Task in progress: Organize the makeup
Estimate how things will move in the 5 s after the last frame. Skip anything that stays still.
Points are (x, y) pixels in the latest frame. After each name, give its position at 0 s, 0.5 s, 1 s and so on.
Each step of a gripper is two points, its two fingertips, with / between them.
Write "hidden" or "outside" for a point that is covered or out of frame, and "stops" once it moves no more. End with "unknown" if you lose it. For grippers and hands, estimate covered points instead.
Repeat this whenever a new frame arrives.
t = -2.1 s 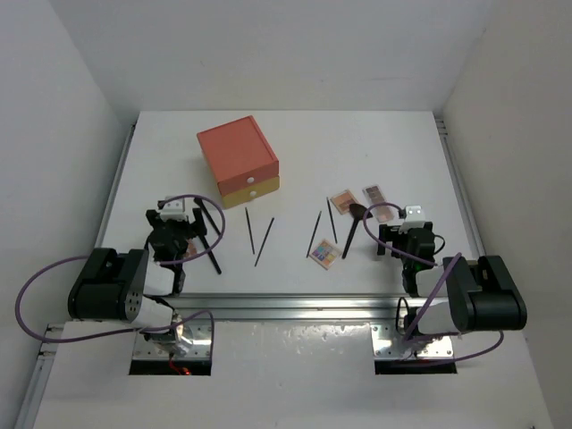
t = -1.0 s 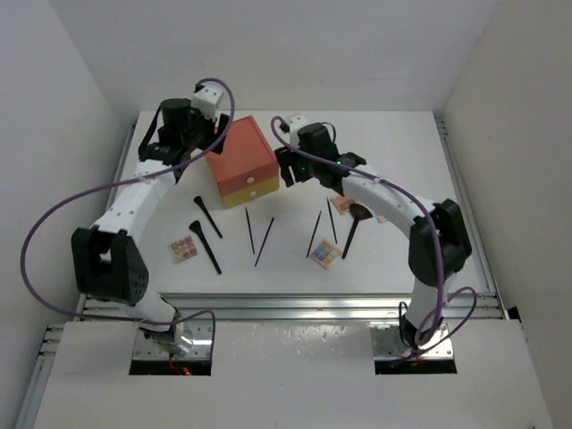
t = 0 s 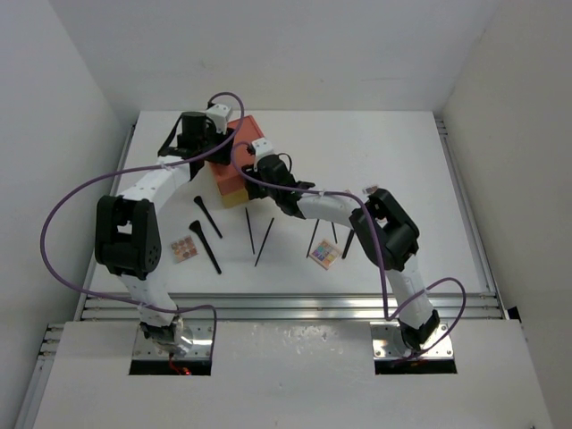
red drawer with white knob: (240, 156) (241, 159) (245, 164) (245, 164) (245, 164) (245, 164) (245, 166) (247, 169) (257, 190) stops
robot's left gripper: (219, 148)/(234, 153) (219, 148)/(234, 153) (220, 149)/(234, 153) (218, 149)/(234, 153) (218, 149)/(234, 153) (219, 149)/(234, 153) (219, 149)/(234, 153) (219, 149)/(234, 153) (218, 147)/(234, 151) (212, 139)/(237, 143) (184, 193)/(205, 190)
robot's right gripper: (247, 184)/(260, 179) (250, 178)/(254, 176) (259, 192)/(262, 190) (271, 215)/(279, 209) (250, 194)/(263, 187) (252, 186)/(263, 181) (253, 187)/(261, 183) (257, 189)/(260, 187) (268, 214)/(272, 212) (267, 231)/(287, 213) (296, 237)/(319, 220)

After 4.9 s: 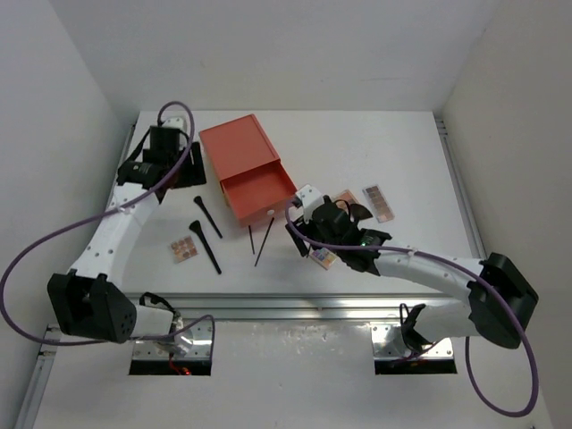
large black powder brush: (206, 247) (206, 247) (207, 246) (205, 235) (191, 207) (208, 184) (250, 181) (260, 193) stops
black fan brush: (354, 230) (354, 230) (354, 230) (354, 230) (354, 230) (354, 230) (354, 230) (354, 230) (354, 230) (352, 225) (327, 194)
robot's left gripper: (181, 180)/(204, 177) (201, 238)/(219, 234) (206, 253)/(220, 249) (212, 246)/(213, 246) (196, 215)/(198, 214) (227, 145)/(229, 146) (255, 177)/(256, 179) (249, 194)/(256, 202) (250, 151)/(262, 160) (224, 144)/(238, 149) (228, 148)/(240, 151)
robot's right gripper: (294, 237)/(316, 220) (314, 242)/(338, 230) (328, 246)/(354, 236) (336, 245)/(363, 236) (341, 236)/(370, 227) (343, 223)/(365, 223) (348, 224)/(369, 227) (345, 228)/(372, 230) (348, 225)/(359, 226) (356, 227)/(358, 227) (326, 176)/(328, 176)

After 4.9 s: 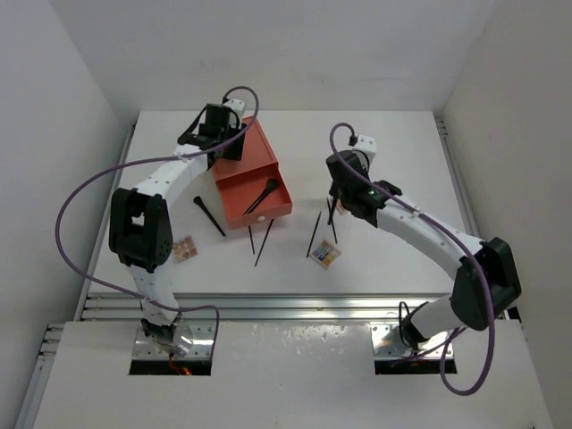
black fan brush: (338, 196) (257, 185) (250, 193) stops
medium black blush brush: (209, 216) (209, 216) (209, 216) (209, 216) (209, 216) (209, 216) (209, 216) (209, 216) (204, 217) (192, 206) (214, 165)
robot's left gripper: (227, 148)/(240, 151) (229, 147)/(241, 150) (229, 147)/(241, 150) (228, 147)/(242, 150) (228, 141)/(241, 144) (201, 124)/(217, 122) (196, 211)/(214, 203) (202, 217)/(218, 210) (203, 218)/(204, 217) (194, 211)/(195, 211) (192, 140)/(193, 140)
robot's right gripper: (339, 183)/(341, 184) (259, 171)/(261, 172) (253, 185)/(255, 186) (251, 181)/(259, 191) (236, 171)/(254, 178) (259, 174)/(283, 168) (302, 192)/(326, 187) (313, 198)/(338, 194) (333, 206)/(357, 205) (354, 225)/(373, 224) (341, 231)/(353, 231)

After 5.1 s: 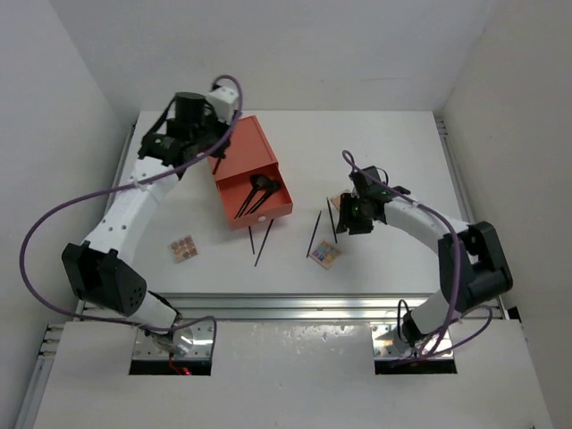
medium black blush brush: (223, 151) (251, 190) (252, 199) (256, 201) stops
thin black makeup brush: (332, 220) (332, 220) (332, 220) (332, 220) (333, 219) (339, 213) (291, 186) (251, 199) stops
robot's left gripper: (226, 141)/(227, 142) (259, 185)/(259, 186) (249, 194)/(255, 200) (247, 152)/(258, 160) (219, 148)/(232, 152) stops
robot's right gripper: (338, 231)/(349, 232) (328, 226)/(338, 226) (324, 219)/(336, 218) (328, 216)/(335, 215) (332, 215)/(333, 215) (339, 202)/(340, 202) (284, 173)/(285, 174) (256, 178)/(266, 187) (268, 181)/(285, 183) (319, 216)/(336, 217) (312, 226)/(321, 226)

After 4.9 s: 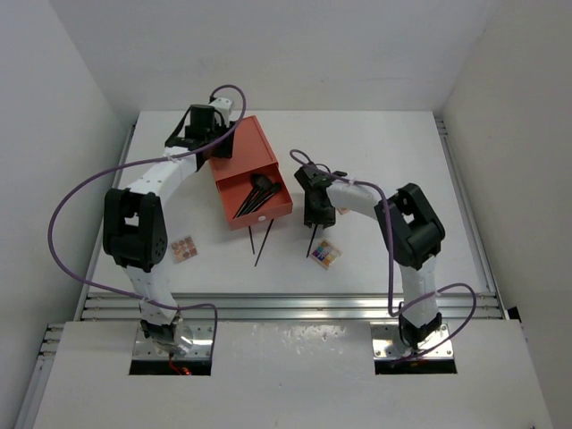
thin black makeup brush: (314, 234) (315, 229) (304, 200) (275, 185) (251, 194) (244, 198) (236, 194) (242, 194) (241, 190) stops
robot's right gripper: (312, 227)/(324, 227) (316, 224)/(317, 224) (324, 172)/(325, 172) (268, 181)/(269, 181) (262, 178)/(263, 178) (251, 178)/(265, 183) (277, 224)/(292, 222) (258, 236)/(270, 233) (249, 214)/(261, 211) (262, 233)/(277, 233) (268, 237)/(276, 237)

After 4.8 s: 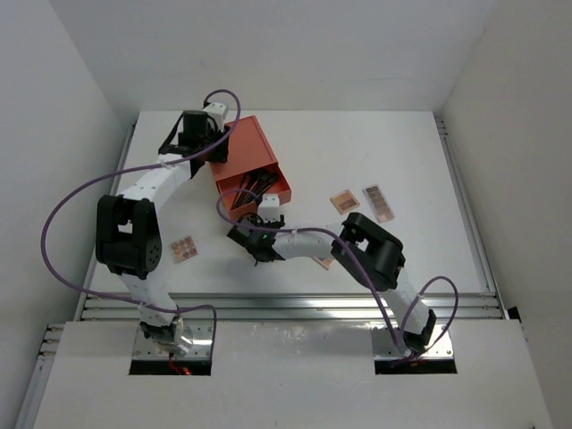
thin black makeup brush: (265, 242) (288, 245) (315, 255) (288, 189) (257, 188) (249, 189) stops
thin black makeup brush: (249, 231) (249, 231) (249, 231) (249, 231) (249, 231) (249, 231) (249, 231) hidden hidden hidden (273, 256)
robot's right gripper: (265, 237)/(277, 236) (288, 240)/(290, 241) (317, 249)/(318, 250) (286, 176)/(287, 176) (253, 176)/(253, 176) (244, 175)/(262, 182) (239, 215)/(252, 208) (252, 249)/(261, 242) (258, 244)/(259, 244) (285, 268)/(290, 264) (273, 257)/(275, 256)

